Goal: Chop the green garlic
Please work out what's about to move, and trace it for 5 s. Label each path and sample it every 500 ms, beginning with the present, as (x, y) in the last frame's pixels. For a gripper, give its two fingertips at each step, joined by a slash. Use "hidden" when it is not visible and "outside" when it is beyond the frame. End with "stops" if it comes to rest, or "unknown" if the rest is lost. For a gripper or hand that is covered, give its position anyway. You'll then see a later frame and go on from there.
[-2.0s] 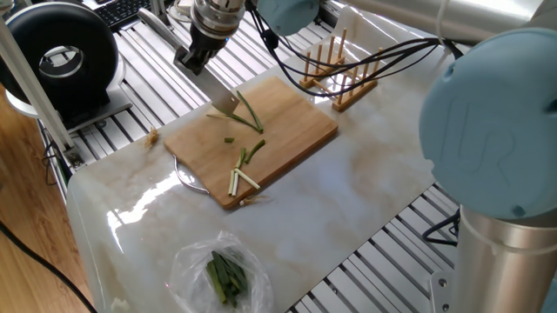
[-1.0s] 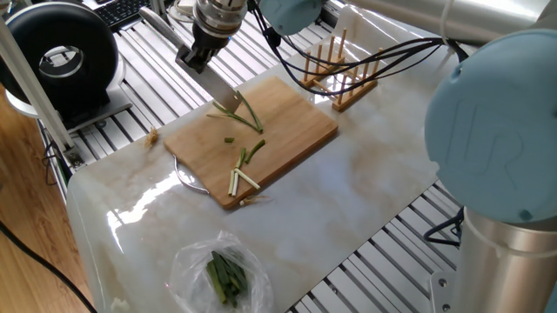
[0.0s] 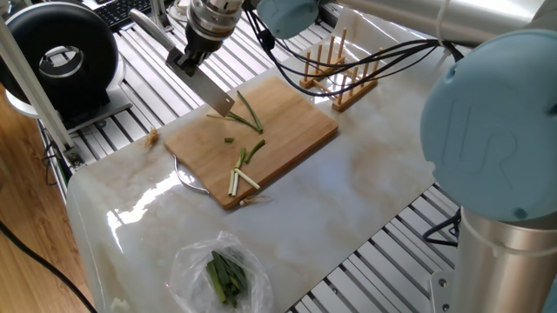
steel cleaver: (188, 70) (185, 69) (185, 69) (188, 67) (190, 64) (194, 64) (199, 63) (202, 63) (205, 64) (209, 65) (213, 67)
forked green garlic stalk: (238, 118) (238, 118) (238, 118) (238, 117) (238, 116) (241, 115) (244, 114) (246, 114) (249, 114) (252, 114) (255, 114)
gripper: (189, 74)/(189, 74) (186, 73)/(187, 73) (186, 73)/(186, 73) (188, 72)/(188, 72) (190, 71)/(190, 71) (195, 71)/(195, 70) (200, 70)/(200, 70) (203, 70)/(203, 69) (206, 70)/(206, 70) (210, 72)/(210, 71) (214, 73)/(214, 73)

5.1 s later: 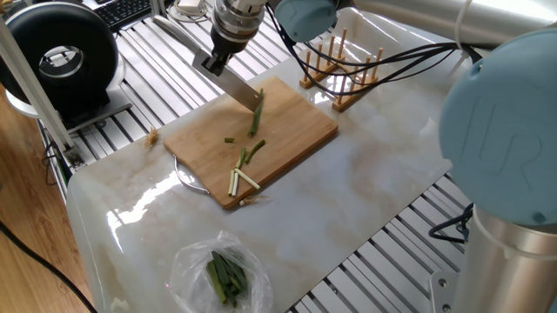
steel cleaver: (214, 67) (218, 69) (220, 70) (222, 71) (224, 73) (226, 74) (223, 72) (226, 78) (237, 84) (248, 88) (253, 91)
green garlic stalk: (259, 112) (263, 113) (265, 114) (266, 114) (269, 115) stops
gripper: (215, 74)/(216, 73) (218, 76)/(219, 75) (220, 77)/(221, 76) (222, 78)/(222, 78) (224, 79)/(225, 79) (226, 80)/(227, 80) (222, 77)/(222, 77) (223, 78)/(224, 77) (239, 87)/(239, 86) (247, 89)/(247, 89) (251, 93)/(251, 93)

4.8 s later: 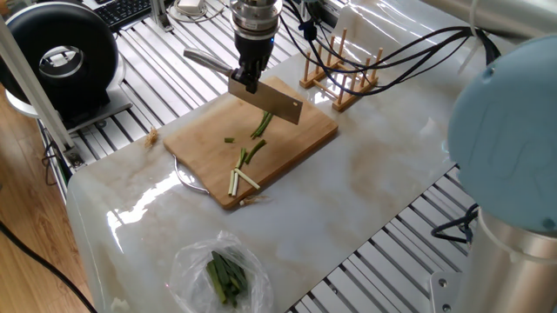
steel cleaver: (252, 90) (254, 93) (256, 94) (258, 96) (259, 98) (259, 98) stops
gripper: (250, 91)/(250, 91) (253, 94)/(253, 93) (255, 95)/(255, 95) (256, 97)/(256, 97) (257, 98)/(258, 98) (257, 99)/(258, 99) stops

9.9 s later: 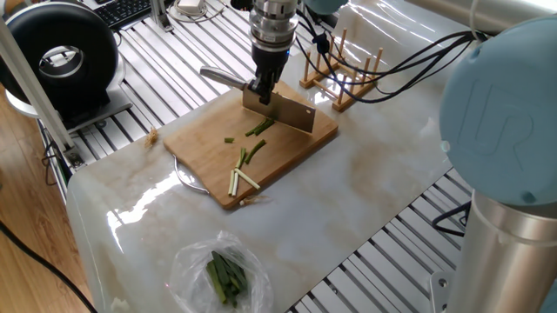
steel cleaver: (265, 103) (263, 98) (261, 93) (259, 79) (258, 62) (261, 56) (264, 58) (267, 60) (267, 62) stops
gripper: (262, 103)/(263, 102) (262, 101)/(262, 101) (260, 98)/(260, 98) (256, 85)/(256, 84) (256, 63)/(257, 63) (260, 57)/(260, 56) (262, 57)/(262, 57) (264, 60)/(264, 59) (267, 61)/(268, 61) (266, 62)/(267, 62) (263, 65)/(263, 64)

